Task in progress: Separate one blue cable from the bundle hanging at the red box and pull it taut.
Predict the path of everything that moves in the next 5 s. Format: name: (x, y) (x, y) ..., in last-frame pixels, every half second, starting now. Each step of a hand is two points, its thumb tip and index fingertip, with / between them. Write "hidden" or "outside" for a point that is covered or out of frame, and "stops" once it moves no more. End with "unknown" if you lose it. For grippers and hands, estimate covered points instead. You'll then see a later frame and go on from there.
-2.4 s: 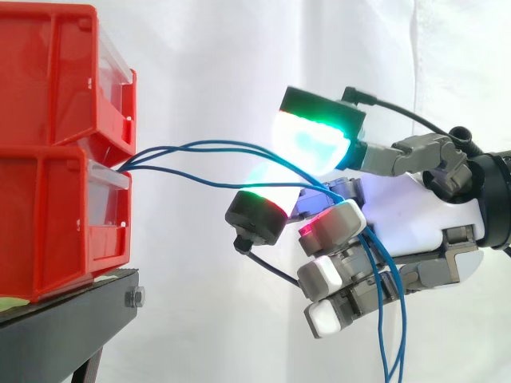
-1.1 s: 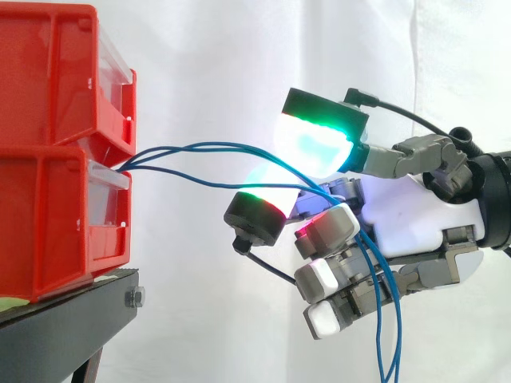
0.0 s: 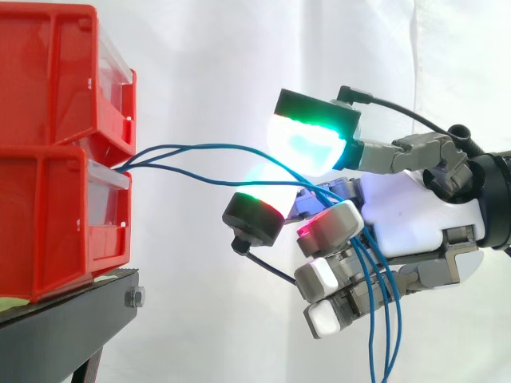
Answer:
blue cable: (313, 188) (310, 191) (307, 194) (303, 197) (307, 195) (310, 193) (308, 193) (307, 191) (315, 188) stops
five-fingered robot hand: (285, 160)/(263, 174) (284, 156)/(262, 176) (282, 151)/(261, 177) (281, 147)/(260, 179) (279, 151)/(261, 177) (278, 156)/(262, 176) (286, 160)/(262, 176) (288, 163)/(263, 172) (285, 143)/(264, 174) (283, 147)/(265, 171) (283, 154)/(267, 167)

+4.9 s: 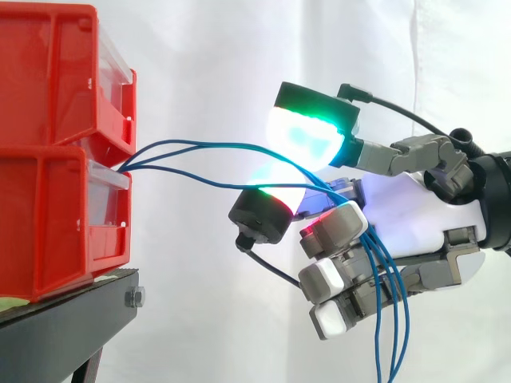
blue cable: (315, 188) (317, 181) (277, 227) (267, 237) (270, 237) (272, 238) (274, 238) (277, 240) (280, 239) (281, 235) (280, 234)
blue cable with yellow tag: (306, 173) (307, 172) (291, 175) (290, 175) (291, 176) (292, 176) (293, 177) (300, 180) (305, 183) (299, 184) (293, 182)
blue cable: (311, 176) (312, 176) (298, 181) (296, 180) (298, 180) (299, 180) (301, 180) (309, 184) (314, 188) (306, 188) (300, 186)
five-fingered robot hand: (283, 155)/(267, 168) (283, 152)/(266, 167) (298, 170)/(264, 172) (291, 166)/(259, 169) (287, 164)/(261, 171) (284, 163)/(262, 172) (281, 161)/(263, 173) (277, 152)/(263, 173) (284, 156)/(263, 173) (284, 165)/(258, 173) (282, 163)/(256, 173)

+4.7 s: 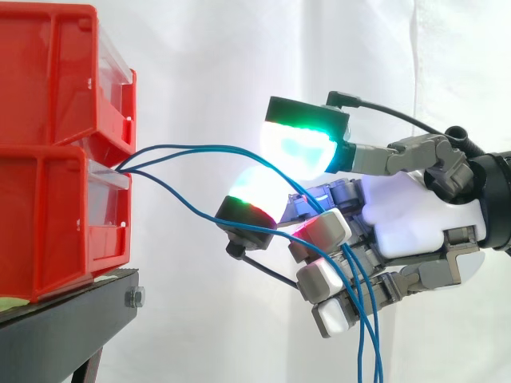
blue cable with yellow tag: (294, 184) (292, 181) (294, 179) (296, 178) (298, 177) (298, 175) (303, 176) (303, 173) (303, 170) (302, 167) (302, 165)
blue cable: (300, 188) (299, 185) (301, 183) (303, 181) (304, 179) (305, 178) (310, 179) (309, 177) (309, 174) (308, 170) (308, 168)
five-fingered robot hand: (277, 164)/(255, 173) (286, 163)/(256, 173) (285, 160)/(257, 170) (283, 157)/(257, 167) (285, 158)/(260, 166) (294, 166)/(263, 165) (281, 152)/(263, 165) (283, 155)/(266, 166) (286, 153)/(268, 163) (288, 150)/(269, 160) (290, 147)/(270, 157)

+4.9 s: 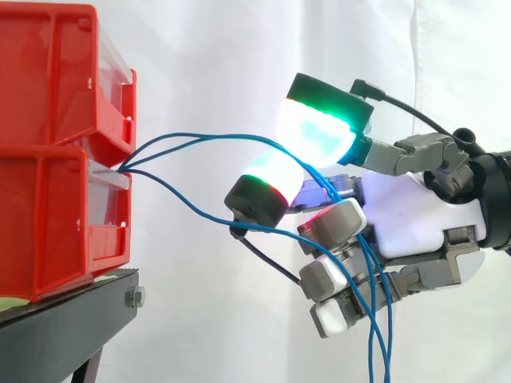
blue cable with yellow tag: (302, 164) (302, 165) (302, 166) (305, 167) (307, 166) (306, 168) (305, 173) (303, 177) stops
blue cable: (308, 168) (308, 168) (308, 169) (310, 169) (311, 164) (310, 163) (309, 165) (307, 168) (305, 173) (303, 178) (305, 177)
five-fingered robot hand: (291, 148)/(270, 157) (288, 147)/(269, 157) (285, 146)/(268, 157) (287, 148)/(269, 157) (307, 165)/(270, 154) (315, 174)/(270, 153) (309, 171)/(270, 156) (302, 168)/(269, 159) (298, 147)/(263, 162) (294, 126)/(257, 165) (283, 147)/(259, 164)

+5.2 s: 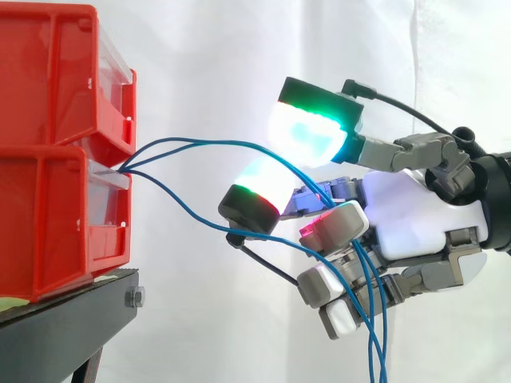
blue cable: (280, 240) (284, 235) (269, 251) (239, 263) (197, 272) (179, 275) (175, 275) stops
blue cable with yellow tag: (300, 176) (303, 174) (301, 164) (303, 159) (305, 157) (308, 156) (308, 151) (305, 148) (301, 154) (296, 162) (301, 162)
blue cable: (306, 177) (308, 176) (308, 169) (309, 164) (311, 162) (313, 154) (313, 147) (311, 145) (310, 146) (307, 148) (311, 151)
five-fingered robot hand: (283, 150)/(259, 164) (287, 128)/(263, 162) (303, 150)/(270, 157) (307, 155)/(275, 155) (301, 150)/(277, 154) (311, 154)/(277, 147) (312, 143)/(277, 140) (308, 140)/(278, 139) (320, 150)/(276, 138) (292, 131)/(269, 138) (294, 136)/(274, 142)

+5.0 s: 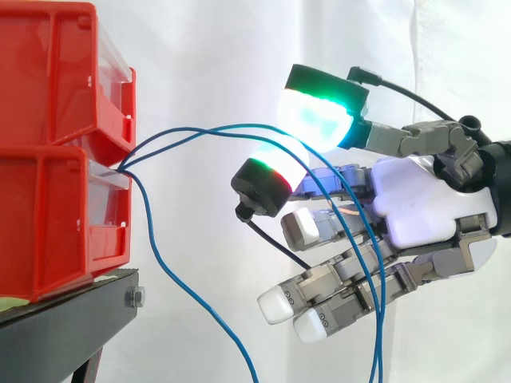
blue cable with yellow tag: (301, 162) (319, 164) (308, 163) (288, 174) (245, 223) (242, 233) (240, 234) stops
blue cable: (311, 151) (327, 160) (317, 156) (309, 162) (301, 198) (285, 210) (281, 210) (281, 211) stops
five-fingered robot hand: (294, 136)/(274, 142) (292, 139)/(274, 143) (292, 140)/(273, 144) (294, 151)/(276, 157) (302, 195)/(286, 206) (289, 205)/(273, 215) (284, 205)/(267, 215) stops

